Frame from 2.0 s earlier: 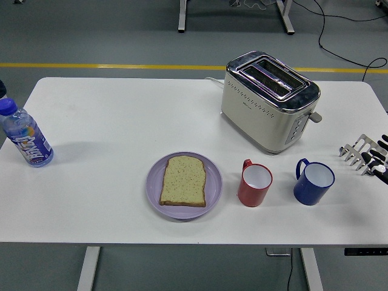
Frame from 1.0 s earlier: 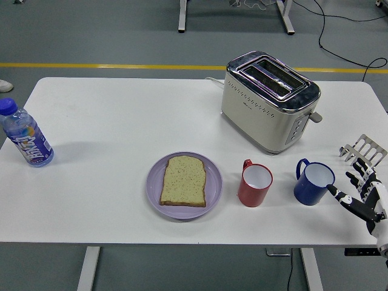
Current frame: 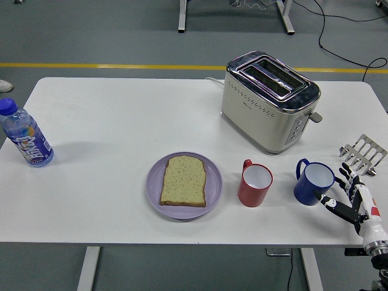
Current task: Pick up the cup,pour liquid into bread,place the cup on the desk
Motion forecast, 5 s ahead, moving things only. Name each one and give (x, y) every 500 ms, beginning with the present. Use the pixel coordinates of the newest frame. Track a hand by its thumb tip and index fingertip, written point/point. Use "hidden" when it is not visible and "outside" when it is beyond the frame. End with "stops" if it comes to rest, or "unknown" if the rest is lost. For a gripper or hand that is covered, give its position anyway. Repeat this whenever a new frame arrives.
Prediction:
five-fingered robot hand: (315, 192)/(343, 163) (306, 188)/(335, 160) (298, 187)/(327, 158) (295, 186)/(323, 157) (294, 185)/(322, 156) (294, 186)/(321, 158) (294, 187)/(316, 161) (293, 186)/(315, 159) (294, 183)/(312, 160) (296, 181)/(314, 164) (299, 179)/(317, 163)

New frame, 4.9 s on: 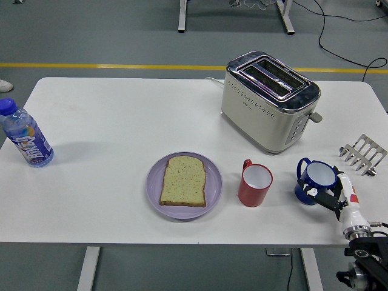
blue mug: (316, 181) (321, 177) (326, 167) (331, 151) (324, 138) (302, 127) (272, 125) (246, 118) (230, 120) (220, 121) (211, 123)
five-fingered robot hand: (298, 180)/(316, 164) (303, 176)/(321, 160) (308, 166)/(327, 150) (312, 151)/(332, 134) (303, 140)/(325, 119) (280, 132)/(301, 108) (253, 133)/(271, 104) (229, 131)/(243, 98) (213, 136)/(225, 101) (206, 137)/(214, 102) (199, 140)/(203, 103)

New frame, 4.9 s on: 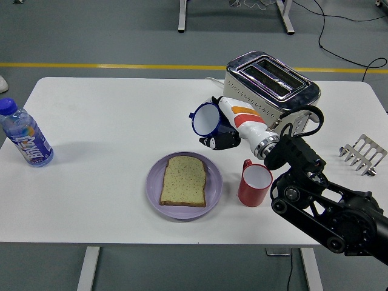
blue mug: (212, 123) (206, 124) (202, 121) (199, 121) (198, 119) (197, 118) (197, 119) (197, 121) (197, 124) stops
five-fingered robot hand: (200, 139)/(205, 103) (196, 140)/(197, 103) (194, 138)/(190, 101) (195, 139)/(184, 103) (196, 137)/(181, 102) (197, 136)/(179, 102) (197, 137)/(178, 103) (196, 138)/(179, 104) (193, 141)/(180, 106) (189, 143)/(181, 106) (186, 142)/(183, 104)

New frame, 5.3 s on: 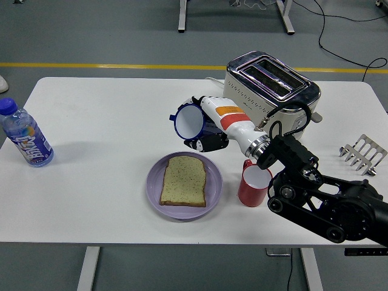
blue mug: (196, 125) (193, 127) (187, 132) (187, 132) (199, 124) (220, 112) (247, 107) (277, 102) (307, 103) (333, 108) (345, 121)
five-fingered robot hand: (184, 142)/(184, 104) (181, 145)/(184, 105) (173, 150)/(182, 109) (172, 146)/(184, 109) (182, 132)/(199, 101) (201, 117)/(222, 91) (228, 109)/(252, 86) (259, 103)/(283, 82) (288, 103)/(312, 83) (313, 107)/(337, 88) (324, 120)/(349, 103)

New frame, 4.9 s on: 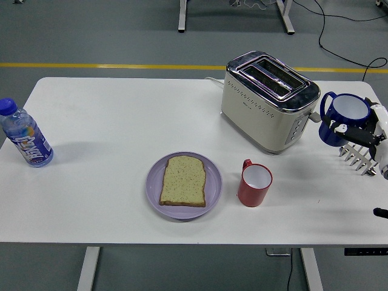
blue mug: (344, 119) (350, 132) (347, 142) (339, 152) (331, 160) (324, 168) (319, 174) (317, 175) (318, 176) stops
five-fingered robot hand: (323, 118)/(347, 100) (330, 130)/(354, 113) (326, 141)/(350, 125) (319, 151)/(342, 135) (311, 160)/(333, 143) (304, 168)/(326, 151) (300, 173)/(320, 156) (299, 175)/(318, 157) (299, 176)/(318, 158) stops

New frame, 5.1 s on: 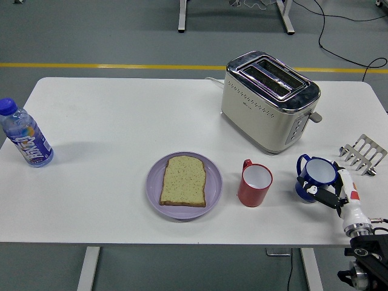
five-fingered robot hand: (298, 178)/(316, 161) (296, 181)/(315, 162) (296, 182)/(314, 164) (295, 183)/(313, 165) (294, 184)/(312, 165) (294, 185)/(311, 164) (294, 185)/(311, 161) (293, 187)/(316, 158) (292, 189)/(320, 155) stops

